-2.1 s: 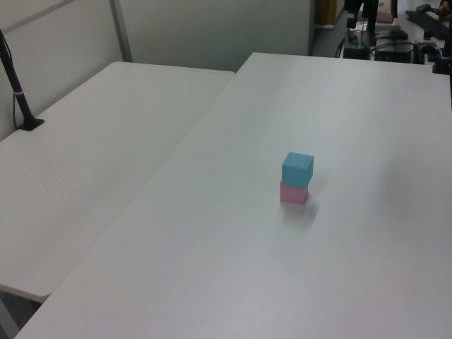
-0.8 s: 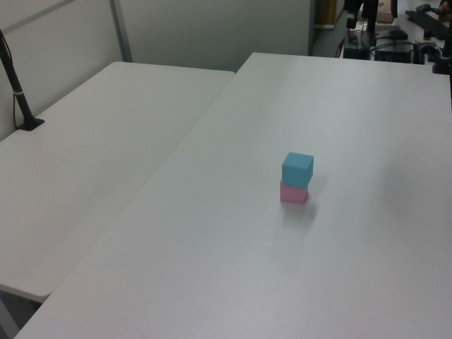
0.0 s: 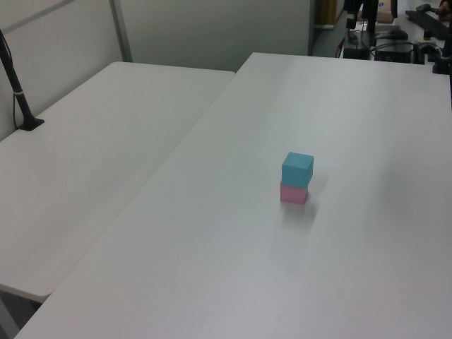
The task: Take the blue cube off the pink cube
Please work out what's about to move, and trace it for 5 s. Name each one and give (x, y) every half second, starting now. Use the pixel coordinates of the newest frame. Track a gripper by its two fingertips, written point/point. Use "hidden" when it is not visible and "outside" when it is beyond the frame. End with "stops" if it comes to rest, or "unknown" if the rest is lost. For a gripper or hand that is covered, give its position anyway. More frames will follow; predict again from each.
blue cube: (297, 170) (297, 170) (297, 170) (297, 170) (297, 170) (297, 170) (297, 170) (297, 170) (297, 171) (291, 160) (287, 137)
gripper: (365, 19)/(351, 29) (365, 19)/(351, 29) (365, 19)/(351, 29) (360, 25)/(351, 36) (353, 41)/(350, 54) (349, 80)/(342, 93) (323, 123)/(313, 139) (310, 151)/(296, 170) (309, 157)/(295, 177) (302, 161)/(293, 173) (294, 131)/(284, 141)

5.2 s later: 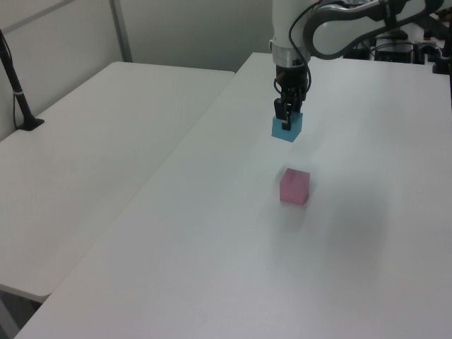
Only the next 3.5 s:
blue cube: (287, 126) (293, 134) (290, 141) (291, 148) stops
gripper: (296, 121)/(287, 130) (301, 128)/(295, 138) (297, 135)/(290, 145) (298, 129)/(288, 145) (300, 88)/(285, 103) (348, 38)/(331, 51) (359, 26)/(348, 39) (359, 25)/(350, 38)

